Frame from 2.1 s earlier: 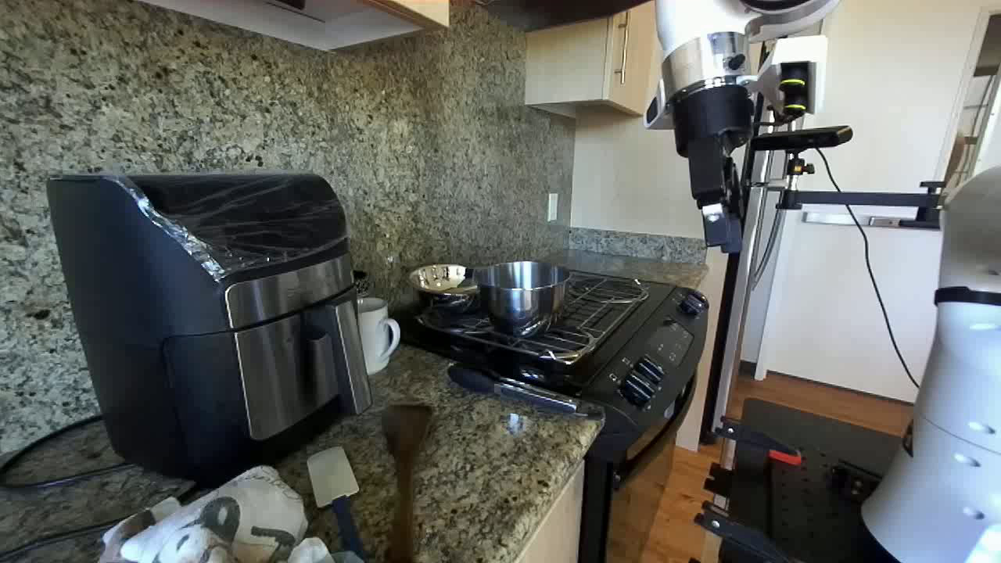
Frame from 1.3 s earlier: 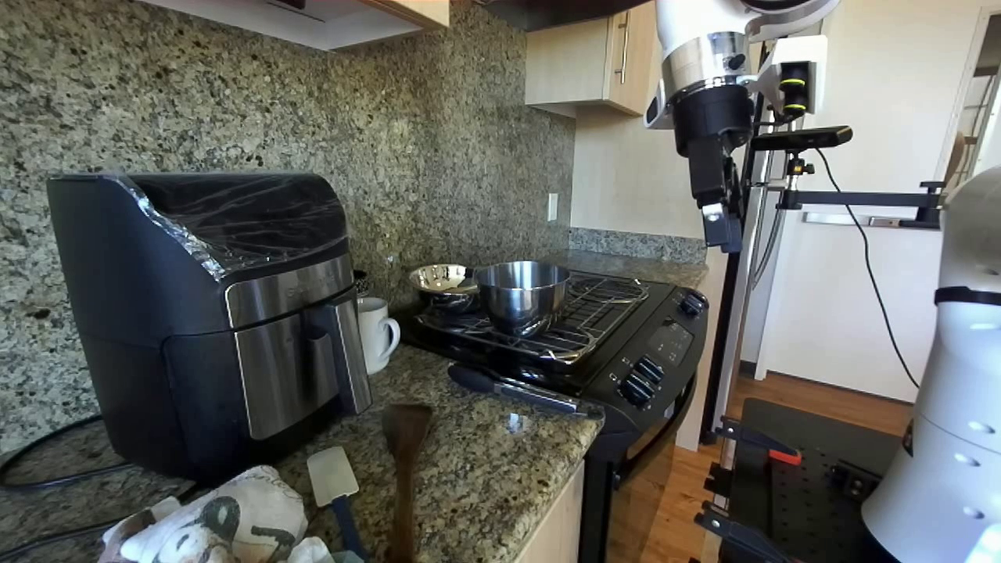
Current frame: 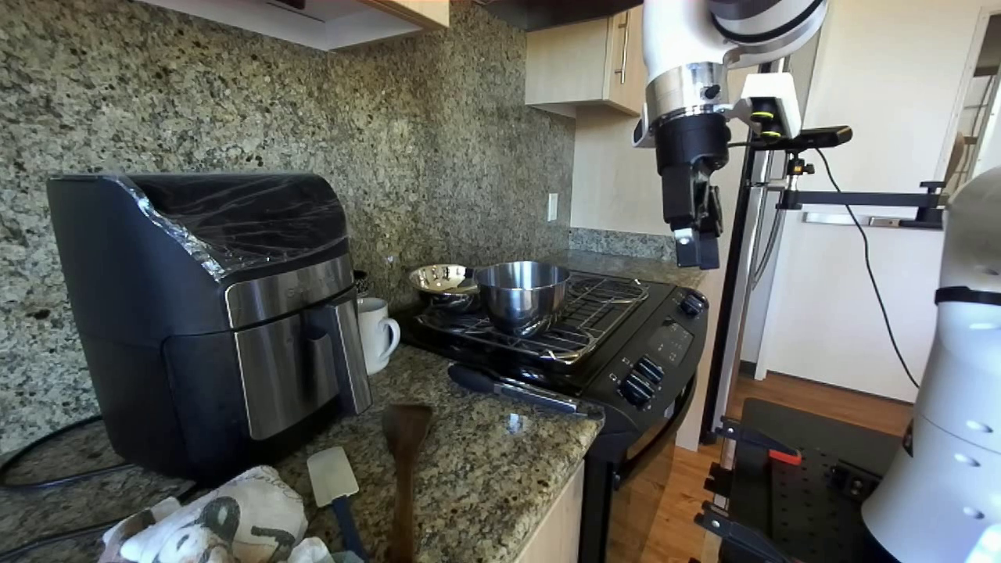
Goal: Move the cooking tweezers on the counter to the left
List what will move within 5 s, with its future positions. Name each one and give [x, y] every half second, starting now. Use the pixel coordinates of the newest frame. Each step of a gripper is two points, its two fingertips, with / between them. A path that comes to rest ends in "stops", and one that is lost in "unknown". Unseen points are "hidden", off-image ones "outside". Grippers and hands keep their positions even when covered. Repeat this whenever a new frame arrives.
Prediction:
gripper: [705, 270]/[687, 266] [674, 298]/[649, 301] [649, 334]/[620, 342] [626, 365]/[601, 377] [599, 366]/[573, 376] [598, 367]/[572, 377] [592, 372]/[568, 389] [576, 391]/[553, 413] [563, 397]/[542, 421] [548, 397]/[527, 422] [544, 393]/[522, 418]

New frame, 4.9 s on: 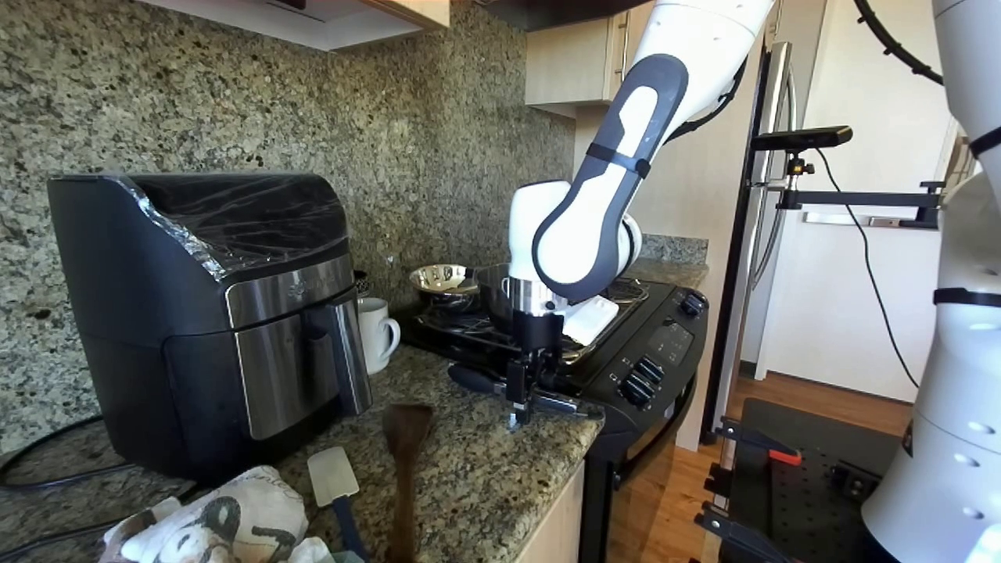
black and steel cooking tongs: [516, 391] [516, 391] [516, 392] [516, 393] [513, 390] [495, 369] [480, 360] [480, 376] [477, 396] [459, 413] [435, 427]
gripper: [545, 394]/[523, 419] [538, 388]/[515, 412] [535, 394]/[518, 412] [530, 396]/[522, 405] [528, 396]/[520, 404] [512, 373]/[503, 381] [499, 361]/[491, 369] [496, 378]/[488, 387] [496, 398]/[491, 409] [490, 410]/[489, 422] [464, 420]/[466, 433]

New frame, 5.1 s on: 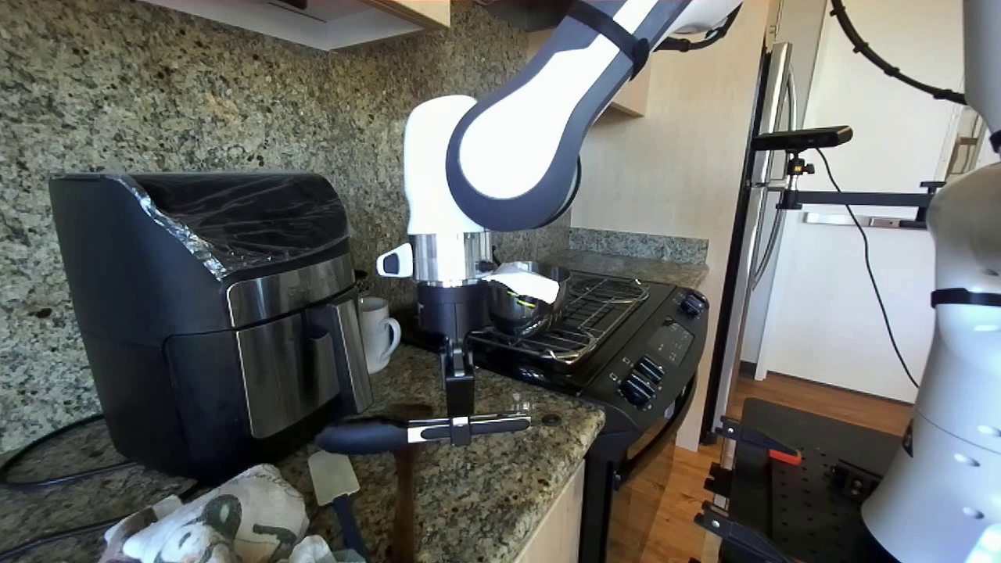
black and steel cooking tongs: [429, 430] [411, 458] [408, 460] [409, 469] [410, 478] stops
gripper: [457, 427]/[458, 440] [442, 453]/[444, 466] [439, 454]/[441, 467] [438, 439]/[441, 466] [438, 427]/[442, 462] [432, 407]/[430, 437] [426, 358]/[414, 382] [451, 336]/[424, 353] [478, 335]/[442, 352] [488, 334]/[450, 353] [490, 337]/[453, 357]

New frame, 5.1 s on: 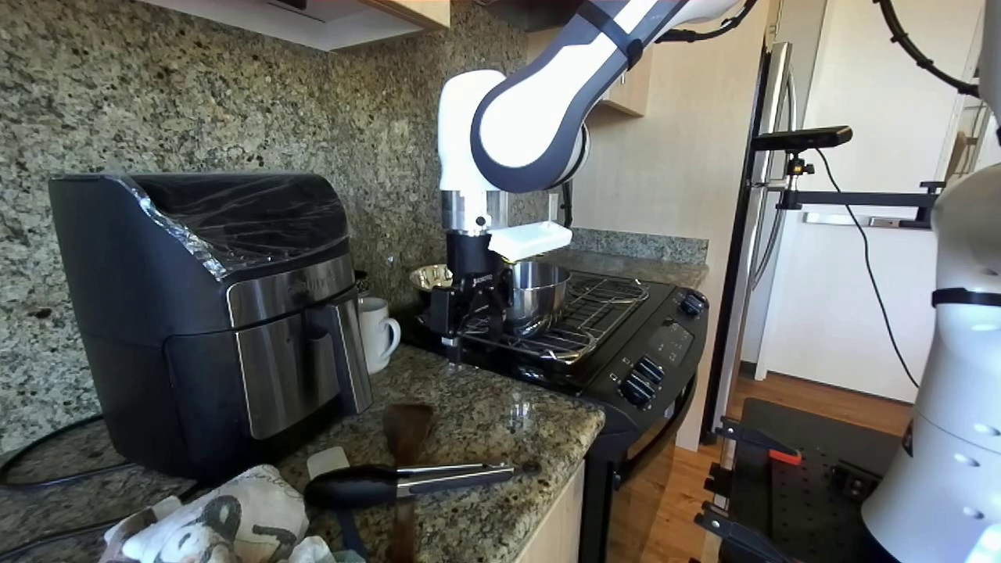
gripper: [491, 338]/[455, 359] [496, 343]/[459, 365] [497, 349]/[461, 371] [498, 355]/[463, 378] stops

